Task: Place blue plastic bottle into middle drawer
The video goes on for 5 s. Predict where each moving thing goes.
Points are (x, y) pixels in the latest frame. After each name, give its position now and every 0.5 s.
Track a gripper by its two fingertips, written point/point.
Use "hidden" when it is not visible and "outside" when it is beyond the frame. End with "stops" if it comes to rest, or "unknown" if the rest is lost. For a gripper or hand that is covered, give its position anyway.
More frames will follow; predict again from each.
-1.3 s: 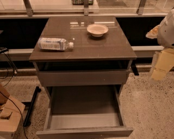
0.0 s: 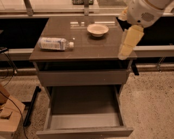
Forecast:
robot gripper with yellow fingers: (122, 58)/(120, 53) (118, 59)/(116, 53) (103, 59)/(101, 53) (83, 53)/(82, 48) (69, 50)/(68, 44) (59, 48)/(59, 42) (53, 50)/(53, 43) (53, 52)/(53, 44) (53, 54)/(54, 45) (55, 52)/(56, 45) (58, 51)/(60, 44)

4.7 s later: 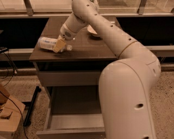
clear plastic bottle with blue label: (54, 45) (57, 46) (59, 48) (61, 62) (59, 80) (59, 82) (58, 88) (61, 97) (66, 104) (68, 107) (70, 108)
robot gripper with yellow fingers: (55, 52)/(57, 44) (59, 52)/(60, 44) (62, 54)/(63, 45) (65, 69)/(65, 58) (63, 88)/(64, 74) (63, 90)/(64, 76) (62, 96)/(63, 82) (64, 105)/(65, 92) (68, 111)/(69, 100) (70, 114)/(71, 103) (72, 115)/(73, 105)

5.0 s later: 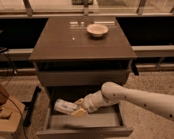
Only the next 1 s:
clear plastic bottle with blue label: (70, 108) (73, 108) (76, 109)
robot gripper with yellow fingers: (72, 115)/(73, 105) (74, 114)/(75, 105) (77, 115)/(78, 107)

